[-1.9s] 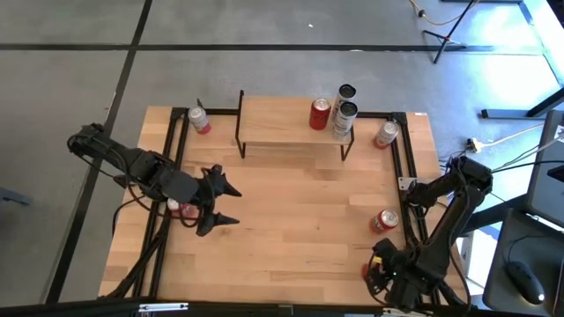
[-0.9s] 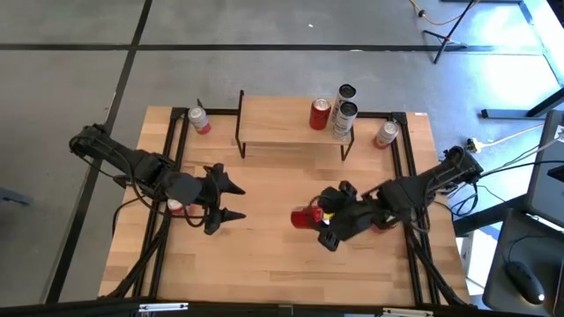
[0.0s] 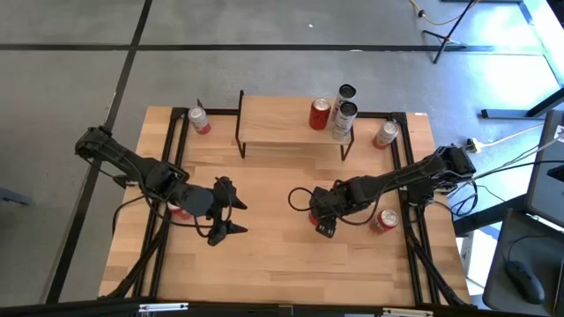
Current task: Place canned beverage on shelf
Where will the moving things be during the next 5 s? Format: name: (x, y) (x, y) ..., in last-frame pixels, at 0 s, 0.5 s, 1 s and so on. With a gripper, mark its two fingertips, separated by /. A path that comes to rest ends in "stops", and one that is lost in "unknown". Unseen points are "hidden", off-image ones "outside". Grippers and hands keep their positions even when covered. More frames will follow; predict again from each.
red soda can: (319, 217) (317, 217) (318, 219) (319, 219) (319, 213) (318, 209) (316, 208) (315, 207) (315, 207) (311, 205) (308, 192)
robot's left gripper: (247, 210)/(247, 230) (247, 210)/(247, 230) (247, 210)/(247, 230) (247, 210)/(247, 230) (247, 207)/(248, 227) (247, 207)/(247, 227) (247, 207)/(248, 227) (246, 211)/(246, 231) (246, 211)/(246, 231) (247, 207)/(248, 226) (251, 193)/(254, 212)
robot's right gripper: (321, 221)/(327, 207) (316, 224)/(324, 205) (327, 234)/(335, 215) (320, 233)/(331, 219) (324, 221)/(336, 208) (317, 230)/(326, 217) (316, 228)/(327, 216) (316, 224)/(328, 210) (313, 224)/(325, 211) (307, 214)/(319, 201) (302, 199)/(316, 188)

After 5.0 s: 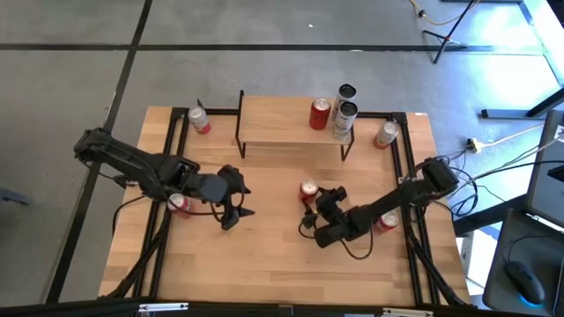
red soda can: (308, 192) (306, 192) (306, 194) (308, 196) (309, 196) (308, 196) (312, 185) (313, 145) (316, 127) stops
robot's left gripper: (251, 193)/(254, 212) (264, 171)/(271, 187) (289, 167)/(296, 181) (296, 182)/(300, 197) (297, 185)/(300, 199) (296, 185)/(300, 200) (279, 173)/(281, 190) (242, 154)/(244, 171) (238, 151)/(240, 169) stops
robot's right gripper: (302, 199)/(316, 188) (302, 201)/(315, 190) (301, 202)/(314, 191) (300, 201)/(313, 190) (299, 196)/(313, 187) (299, 198)/(311, 190) (303, 190)/(315, 178) (305, 139)/(321, 129) (305, 131)/(321, 124) (309, 126)/(325, 122) (307, 126)/(324, 122)

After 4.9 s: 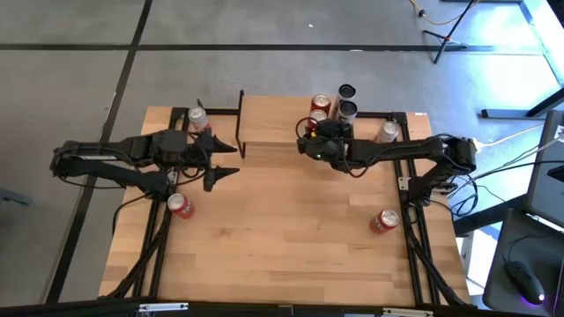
robot's left gripper: (238, 151)/(240, 169) (238, 152)/(240, 170) (238, 152)/(240, 171) (238, 151)/(240, 170) (238, 149)/(240, 168) (241, 156)/(241, 175) (218, 171)/(225, 187) (190, 174)/(203, 185) (177, 183)/(191, 194) (172, 191)/(183, 204) (173, 196)/(183, 210)
robot's right gripper: (308, 126)/(324, 122) (306, 128)/(325, 123) (306, 127)/(326, 120) (307, 123)/(327, 116) (309, 119)/(328, 112) (307, 142)/(322, 125) (308, 172)/(319, 151) (312, 179)/(321, 157) (318, 181)/(327, 160) stops

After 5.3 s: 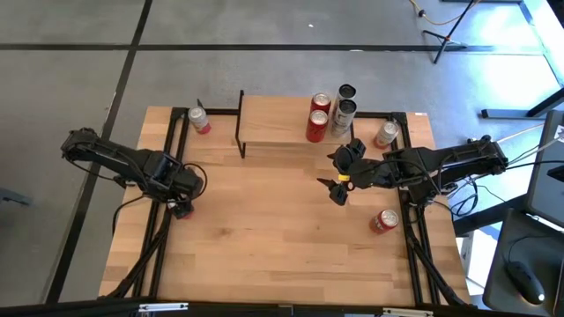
red Fanta can: (181, 206) (181, 206) (181, 206) (180, 206) (185, 207) (214, 210) (242, 214) stops
robot's left gripper: (173, 197)/(182, 211) (171, 197)/(181, 211) (169, 197)/(181, 214) (171, 196)/(183, 214) (174, 203)/(183, 218) (192, 204)/(197, 218) (232, 200)/(232, 217) (245, 204)/(242, 219) (244, 204)/(240, 220) (251, 201)/(244, 222) (252, 187)/(248, 212)
robot's right gripper: (318, 178)/(328, 157) (316, 179)/(326, 158) (316, 179)/(326, 158) (316, 178)/(326, 158) (316, 179)/(326, 157) (316, 182)/(324, 161) (303, 198)/(308, 179) (303, 213)/(306, 204) (305, 212)/(307, 204) (304, 211)/(307, 204) (299, 214)/(304, 198)

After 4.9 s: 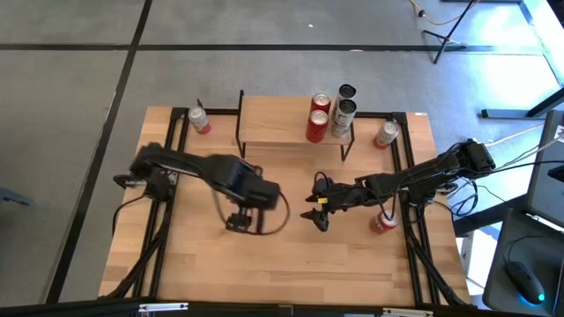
red Fanta can: (244, 214) (244, 214) (244, 214) (243, 214) (240, 212) (239, 212) (239, 212) (239, 209) (238, 209) (238, 207) (246, 196)
robot's left gripper: (255, 194)/(249, 218) (226, 170)/(226, 196) (210, 186)/(212, 208) (231, 198)/(232, 218) (232, 198)/(233, 218) (232, 200)/(232, 220) (232, 201)/(232, 221) (234, 201)/(233, 221) (237, 200)/(235, 220) (236, 199)/(235, 219) (221, 190)/(219, 211)
robot's right gripper: (301, 214)/(306, 201) (290, 208)/(295, 191) (265, 217)/(271, 201) (249, 225)/(254, 209) (239, 221)/(245, 205) (238, 221)/(245, 205) (237, 225)/(243, 205) (236, 215)/(242, 197) (233, 219)/(238, 201) (233, 216)/(238, 201) (238, 205)/(246, 192)

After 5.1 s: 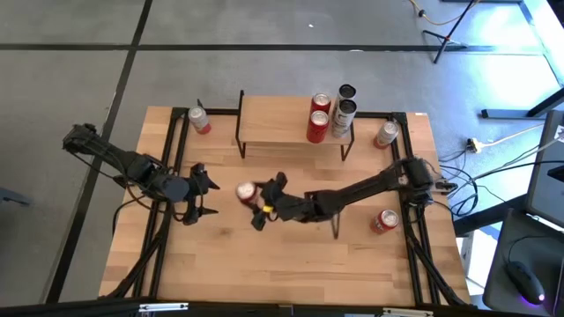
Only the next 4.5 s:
red Fanta can: (248, 194) (273, 142) (285, 118) stops
robot's left gripper: (220, 190)/(218, 212) (223, 187)/(223, 209) (223, 188)/(222, 209) (223, 188)/(222, 209) (223, 188)/(222, 209) (224, 188)/(223, 209) (227, 187)/(226, 209) (248, 175)/(251, 194) (272, 143)/(279, 160) (274, 136)/(281, 151)
robot's right gripper: (242, 198)/(250, 185) (267, 141)/(282, 133) (278, 114)/(293, 110) (283, 111)/(298, 109) (281, 113)/(298, 111) (280, 112)/(300, 111) (284, 115)/(306, 111) (308, 162)/(322, 144) (327, 170)/(337, 148) (334, 170)/(345, 148)

